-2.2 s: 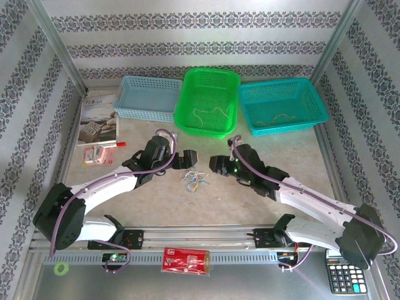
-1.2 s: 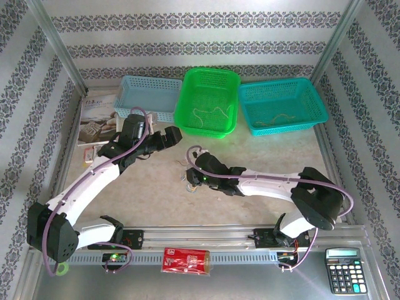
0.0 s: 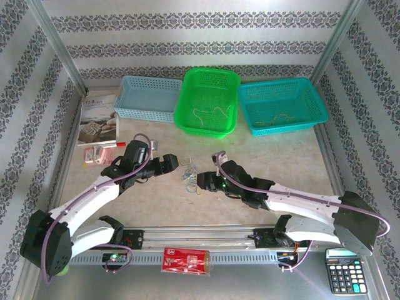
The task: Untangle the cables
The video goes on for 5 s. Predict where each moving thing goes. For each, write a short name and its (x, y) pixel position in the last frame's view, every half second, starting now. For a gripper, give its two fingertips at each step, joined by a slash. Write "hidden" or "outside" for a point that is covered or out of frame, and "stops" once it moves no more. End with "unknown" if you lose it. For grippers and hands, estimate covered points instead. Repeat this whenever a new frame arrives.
blue cable: (191, 178) (193, 178) (193, 178) (194, 178) (193, 178) (193, 178) (193, 175) (193, 169) (193, 162) (192, 153) (189, 137)
blue cable: (190, 173) (190, 173) (190, 173) (190, 173) (190, 173) (190, 173) (190, 172) (191, 169) (192, 166) (194, 163) (192, 158)
white cable: (191, 179) (193, 179) (193, 179) (193, 179) (193, 179) (193, 179) (192, 176) (191, 171) (189, 171) (189, 169) (192, 161)
yellow cable: (189, 167) (189, 167) (190, 167) (190, 168) (190, 168) (191, 168) (191, 167) (191, 165) (191, 164) (192, 162) (193, 158)
yellow cable: (196, 184) (197, 184) (197, 184) (198, 184) (198, 184) (198, 184) (197, 178) (196, 168) (193, 167) (191, 166) (194, 160)
robot's left gripper: (162, 167)/(177, 162) (165, 165)/(181, 161) (167, 165)/(184, 161) (170, 165)/(187, 161) (171, 165)/(188, 161) (171, 165)/(188, 161) (171, 165)/(188, 161) (170, 160)/(187, 159) (173, 155)/(189, 159) (178, 151)/(193, 155) (186, 152)/(192, 153)
robot's right gripper: (197, 177)/(205, 176) (203, 189)/(211, 188) (204, 181)/(212, 182) (214, 179)/(219, 180) (209, 184)/(214, 184) (206, 184)/(211, 184) (207, 180)/(208, 180) (201, 158)/(201, 158) (195, 142)/(195, 142) (190, 130)/(190, 130) (192, 112)/(192, 112)

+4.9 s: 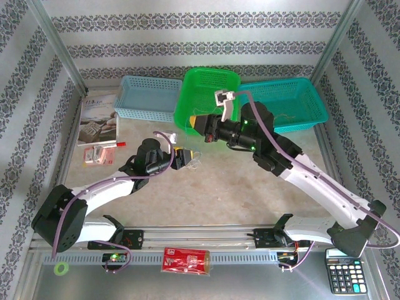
blue cable: (188, 140) (191, 122) (197, 124) (197, 135) (197, 147) (196, 154) (196, 154) (196, 151) (197, 142) (198, 127) (198, 110)
blue cable: (193, 159) (192, 156) (197, 161) (195, 162) (194, 163) (193, 164) (193, 164) (193, 164) (194, 164) (197, 164) (203, 164)
white cable: (192, 162) (191, 159) (198, 164) (195, 165) (193, 166) (192, 166) (192, 166) (192, 166) (192, 167) (194, 169) (201, 173)
yellow cable: (193, 158) (193, 156) (199, 162) (199, 162) (199, 162) (199, 163) (199, 163) (199, 163) (200, 163) (201, 163) (205, 162)
yellow cable: (194, 160) (195, 160) (201, 164) (200, 165) (200, 165) (200, 165) (200, 165) (200, 165) (200, 165) (202, 166) (205, 166)
robot's left gripper: (185, 150)/(192, 152) (187, 158)/(191, 159) (185, 157)/(193, 159) (174, 150)/(188, 157) (182, 130)/(194, 144) (195, 134)/(200, 144) (199, 136)/(202, 141) (202, 135)/(203, 135) (199, 115)/(199, 115) (198, 100)/(199, 100) (193, 72)/(194, 72)
robot's right gripper: (191, 119)/(191, 119) (198, 89)/(198, 89) (207, 88)/(207, 88) (208, 105)/(208, 105) (206, 120)/(206, 120) (203, 128)/(203, 128) (201, 129)/(201, 129) (199, 130)/(203, 128) (206, 142)/(216, 136) (189, 133)/(201, 127) (193, 143)/(204, 140)

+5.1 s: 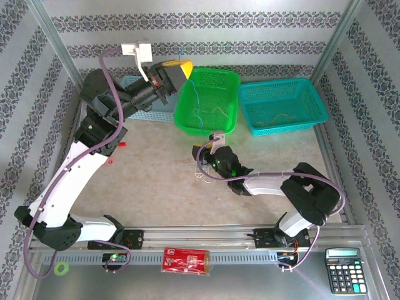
blue cable: (198, 107) (194, 94) (174, 70) (177, 80) (174, 76) (159, 70) (151, 69) (151, 81) (152, 94) (154, 100) (155, 100)
blue cable: (204, 164) (211, 157) (210, 154) (208, 156) stops
white cable: (202, 174) (210, 167) hidden (210, 170) stops
yellow cable: (206, 162) (212, 156) stops
yellow cable: (206, 166) (212, 159) stops
robot's left gripper: (191, 64)/(191, 64) (178, 26)/(178, 26) (169, 4)/(169, 4) (176, 29)/(176, 30) (171, 30)/(171, 30) (146, 20)/(146, 20) (149, 14)/(149, 14) (142, 50)/(142, 50) (149, 75)/(151, 75) (145, 81)/(159, 80) (142, 76)/(159, 72)
robot's right gripper: (195, 145)/(205, 143) (204, 154)/(214, 154) (208, 158)/(217, 159) (203, 155)/(215, 155) (212, 156)/(225, 155) (222, 161)/(235, 160) (226, 157)/(240, 157) (223, 152)/(236, 151) (225, 152)/(238, 151) (226, 153)/(239, 153) (226, 155)/(239, 155)

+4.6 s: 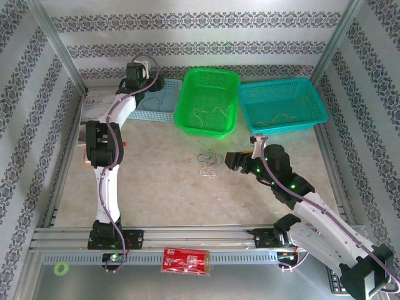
blue cable: (208, 158) (208, 158) (207, 158) (202, 159) (200, 159) (199, 159) (199, 159) (199, 159) (201, 156) (200, 162) (199, 165)
yellow cable: (211, 156) (211, 156) (210, 156) (208, 158) (208, 160) (208, 161) (208, 161) (208, 161) (208, 151) (206, 150) (201, 147)
robot's left gripper: (145, 80)/(160, 79) (142, 83)/(159, 78) (157, 133)/(170, 128) (161, 140)/(174, 135) (160, 140)/(174, 135) (161, 142)/(174, 137) (160, 142)/(174, 137) (161, 142)/(174, 137) (162, 143)/(176, 141) (178, 147)/(192, 152) (193, 144)/(205, 151)
robot's right gripper: (226, 154)/(239, 153) (226, 155)/(239, 155) (220, 161)/(233, 162) (199, 162)/(209, 162) (202, 149)/(211, 149) (208, 154)/(216, 153) (205, 148)/(214, 148) (209, 147)/(210, 147) (208, 132)/(208, 132) (205, 129)/(205, 129) (199, 131)/(199, 131)

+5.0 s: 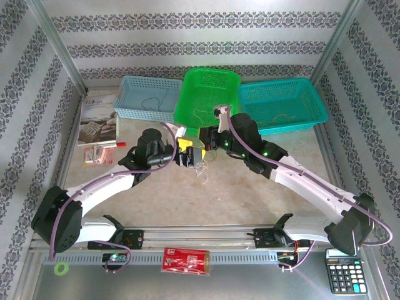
yellow cable: (201, 147) (193, 133) (202, 115) (234, 99) (258, 97) (272, 101) (283, 105) stops
robot's left gripper: (193, 144)/(205, 151) (200, 147)/(205, 150) (197, 156)/(201, 159) (192, 150)/(204, 158) (193, 142)/(206, 149) (193, 140)/(206, 146) (186, 142)/(202, 146) (177, 153)/(194, 154) (175, 153)/(191, 153) stops
robot's right gripper: (199, 131)/(199, 131) (197, 122)/(197, 122) (216, 96)/(216, 96) (254, 84)/(254, 84) (282, 85)/(282, 85) (285, 77)/(292, 84) (258, 86)/(267, 93) (214, 144)/(224, 146) (208, 164)/(218, 164) (200, 181)/(211, 178) (197, 178)/(207, 175)

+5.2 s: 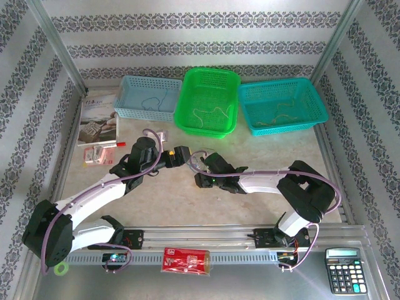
blue cable: (197, 166) (197, 166) (197, 166) (197, 166) (198, 165) (199, 163) (200, 161) (200, 159) (199, 157) (201, 159) (203, 164)
white cable: (201, 167) (201, 167) (201, 167) (201, 167) (201, 165) (201, 161) (201, 157) (202, 158) (202, 158) (202, 160) (201, 164)
yellow cable: (207, 156) (207, 156) (207, 156) (207, 156) (205, 157) (204, 158) (202, 159) (202, 160) stops
robot's left gripper: (174, 153)/(190, 151) (173, 153)/(189, 150) (173, 153)/(189, 151) (172, 153)/(188, 151) (171, 153)/(187, 150) (172, 153)/(187, 150) (171, 152)/(187, 149) (173, 152)/(188, 150) (180, 148)/(189, 148) (185, 149)/(196, 152) (183, 144)/(192, 146)
robot's right gripper: (198, 178)/(206, 176) (198, 181)/(208, 177) (199, 183)/(208, 178) (196, 178)/(205, 173) (199, 181)/(206, 176) (202, 177)/(203, 177) (202, 154)/(202, 154) (205, 142)/(205, 142) (202, 146)/(202, 146) (200, 146)/(200, 146) (195, 151)/(195, 151)

